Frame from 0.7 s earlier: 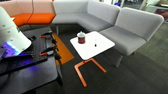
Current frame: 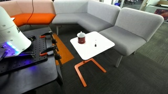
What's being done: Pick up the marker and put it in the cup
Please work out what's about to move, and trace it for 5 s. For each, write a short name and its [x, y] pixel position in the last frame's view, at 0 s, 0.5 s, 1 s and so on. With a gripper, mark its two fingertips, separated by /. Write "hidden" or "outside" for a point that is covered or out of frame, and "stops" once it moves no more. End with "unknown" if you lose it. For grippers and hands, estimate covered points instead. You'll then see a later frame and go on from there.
white marker with black cap: [96, 43] [96, 43] [96, 43] [96, 43] [96, 43] [96, 43] [96, 43] [98, 42] [97, 35] [92, 29] [85, 28]
gripper: outside [82, 16]/[73, 15] [93, 23]/[85, 22] [96, 22]/[87, 22] [98, 31]/[89, 31] [98, 38]/[91, 38] [100, 41]/[94, 40] [99, 40]/[97, 40] [99, 31]/[97, 31] [93, 26]/[92, 25] [83, 20]/[81, 20]

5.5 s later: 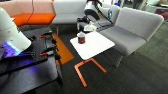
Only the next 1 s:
white marker with black cap: [78, 27] [83, 32] [80, 37]
gripper: [79, 22]/[77, 22] [83, 28]/[82, 28] [86, 27]/[82, 27]

